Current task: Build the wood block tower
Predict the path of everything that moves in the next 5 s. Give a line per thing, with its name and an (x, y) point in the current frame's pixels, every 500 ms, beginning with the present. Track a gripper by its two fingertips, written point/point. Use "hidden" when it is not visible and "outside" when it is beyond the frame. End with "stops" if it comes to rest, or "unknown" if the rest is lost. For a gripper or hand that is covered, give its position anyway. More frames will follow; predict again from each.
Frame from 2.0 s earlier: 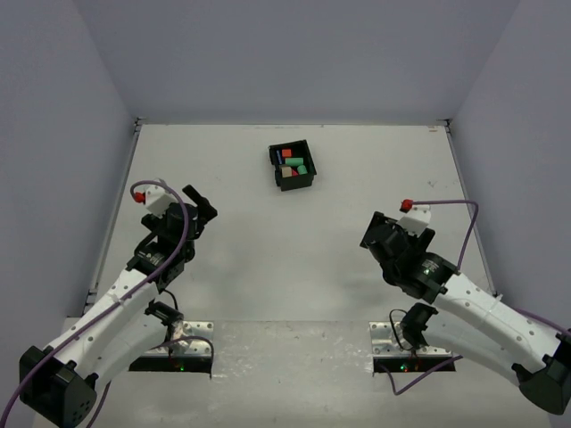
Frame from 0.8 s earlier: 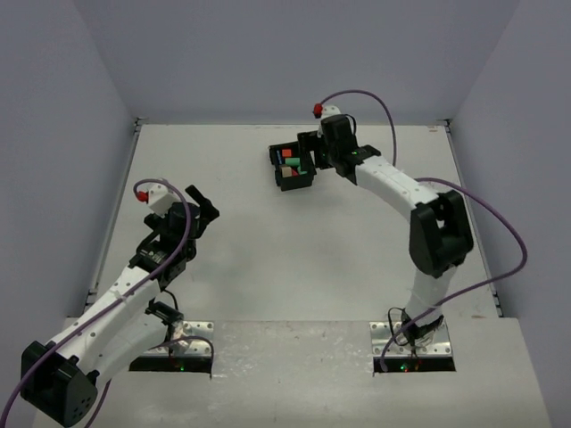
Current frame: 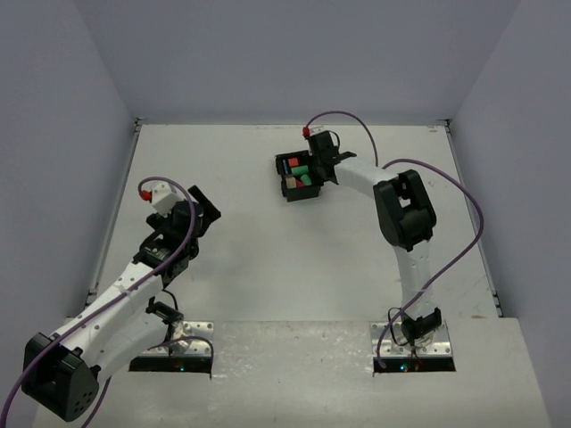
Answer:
black plastic bin: (300, 176) (323, 187) (352, 195) (363, 204) (364, 210) (359, 210) (355, 210) (351, 210) (354, 183) (378, 159) (364, 178)
green cylinder block: (306, 179) hidden hidden hidden hidden hidden hidden (264, 221) (247, 215) (222, 206) (202, 199)
green cylinder block: (300, 170) (323, 180) hidden hidden hidden hidden hidden hidden hidden (310, 192) (310, 193)
natural wood cube: (291, 183) (319, 198) hidden hidden hidden hidden hidden hidden hidden (327, 199) (327, 199)
orange-red cube: (294, 162) (315, 173) hidden hidden hidden hidden hidden hidden (315, 221) stops
blue rectangular block: (285, 167) (310, 180) hidden hidden hidden hidden hidden (330, 223) stops
red triangular block: (299, 184) (327, 196) hidden hidden hidden hidden hidden (312, 236) stops
robot's left gripper: (182, 218)/(209, 202) (182, 219)/(210, 203) (185, 219)/(213, 204) (186, 219)/(214, 204) (187, 219)/(215, 205) (187, 219)/(215, 204) (187, 218)/(215, 204) (192, 220)/(220, 206) (192, 215)/(221, 201) (178, 166)/(202, 151) (192, 187)/(208, 178)
robot's right gripper: (314, 177)/(317, 177) (344, 179)/(345, 179) (368, 194)/(369, 193) (379, 197)/(379, 196) (378, 209)/(379, 208) (373, 203)/(373, 202) (366, 204)/(365, 202) (364, 203)/(364, 201) (369, 184)/(369, 183) (391, 179)/(393, 180) (377, 195)/(379, 195)

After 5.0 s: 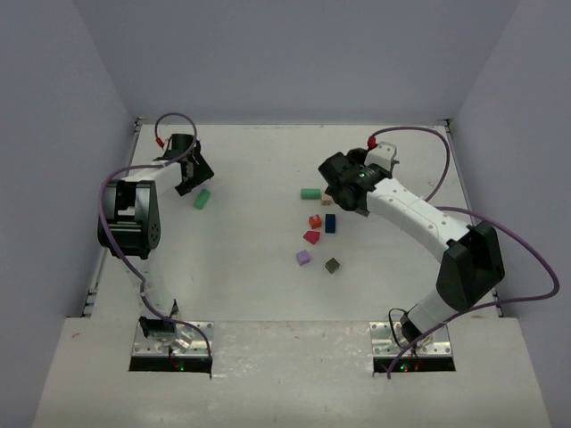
black plastic bin: (364, 178) (353, 170) (397, 160) (404, 168) stops
green cylinder block: (202, 199) (202, 201) (206, 201) (207, 201) (207, 201) (208, 201) (212, 201) (220, 203) (229, 205) hidden (252, 185)
green cylinder block: (310, 193) (310, 199) (310, 205) (310, 213) stops
robot's left gripper: (192, 187)/(208, 178) (194, 194)/(207, 187) (194, 196)/(207, 188) (198, 196)/(211, 189) (202, 196)/(215, 190) (206, 197)/(220, 191) (211, 200)/(225, 194) (216, 202)/(229, 197) (230, 204)/(243, 201) (257, 209)/(259, 209) (287, 224)/(289, 224)
robot's right gripper: (377, 195)/(379, 196) (363, 176)/(365, 177) (410, 173)/(412, 174) (413, 176)/(421, 182) (403, 166)/(425, 183) (384, 162)/(409, 176) (369, 192)/(396, 202) (368, 208)/(394, 216) (361, 224)/(386, 234) (357, 225)/(381, 234) (355, 227)/(378, 236)

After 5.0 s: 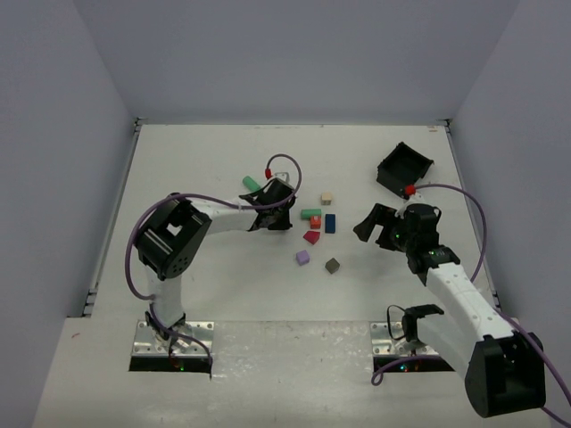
green cylinder block: (252, 185) (259, 182) (260, 183) (254, 190) (242, 202) (231, 215) (231, 219) (233, 218) (232, 219) (230, 222) (227, 233)
robot's left gripper: (287, 224)/(289, 224) (258, 181)/(286, 176) (256, 164)/(281, 158) (252, 172)/(278, 167) (245, 172)/(271, 167) (212, 208)/(239, 198) (221, 216)/(236, 210) (223, 215)/(236, 209) (223, 216)/(236, 210) (217, 204)/(243, 192) (208, 242)/(233, 229)
robot's right gripper: (355, 227)/(378, 236) (354, 229)/(377, 238) (353, 232)/(377, 241) (353, 233)/(377, 242) (353, 233)/(376, 242) (351, 234)/(374, 242) (349, 235)/(372, 244) (349, 235)/(372, 244) (348, 236)/(371, 244) (325, 247)/(351, 242) (307, 258)/(333, 246)

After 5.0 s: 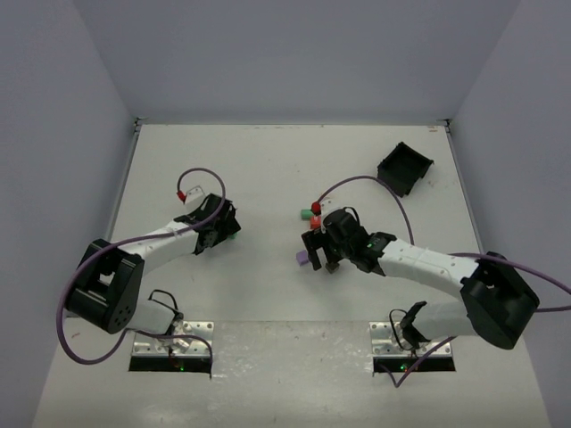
robot's left gripper: (207, 240)/(233, 227) (225, 234)/(232, 230) (227, 232)/(238, 226) (219, 237)/(241, 226) (223, 235)/(245, 224) (223, 234)/(245, 224) (222, 234)/(244, 224) (222, 234)/(244, 224) (221, 228)/(247, 215) (206, 217)/(233, 203) (199, 226)/(226, 211)
robot's right gripper: (309, 257)/(335, 245) (298, 263)/(323, 249) (298, 262)/(324, 247) (298, 262)/(324, 247) (299, 262)/(324, 247) (300, 263)/(325, 248) (300, 263)/(325, 248) (300, 263)/(326, 248) (301, 264)/(326, 250) (294, 263)/(318, 251) (295, 258)/(302, 255)

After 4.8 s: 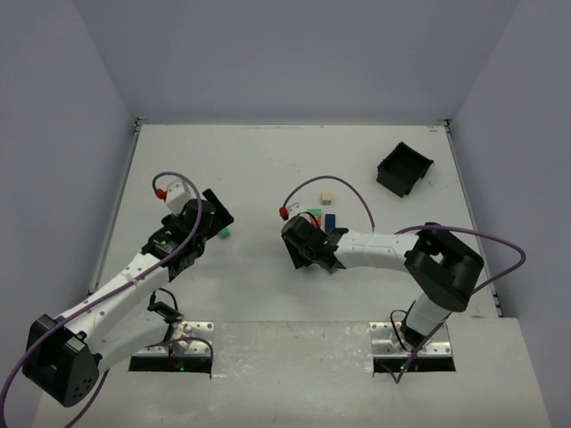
robot's right gripper: (295, 258)/(306, 253) (289, 263)/(294, 258) (260, 261)/(261, 254) (259, 267)/(259, 260) (263, 295)/(264, 287) (257, 294)/(258, 286) (242, 290)/(243, 283) (239, 298)/(248, 267) (285, 269)/(308, 248) (328, 264)/(352, 256) (329, 271)/(339, 266)

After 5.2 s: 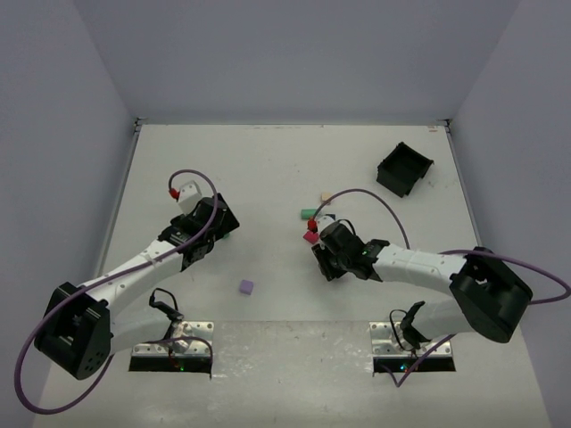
robot's right gripper: (323, 272)/(330, 268) (301, 290)/(305, 284) (274, 300)/(277, 293) (261, 300)/(263, 292) (259, 299)/(261, 292) (259, 298)/(262, 291) (258, 298)/(261, 289) (259, 300)/(263, 289) (258, 298)/(261, 289) (258, 297)/(260, 289) (256, 302)/(262, 284)

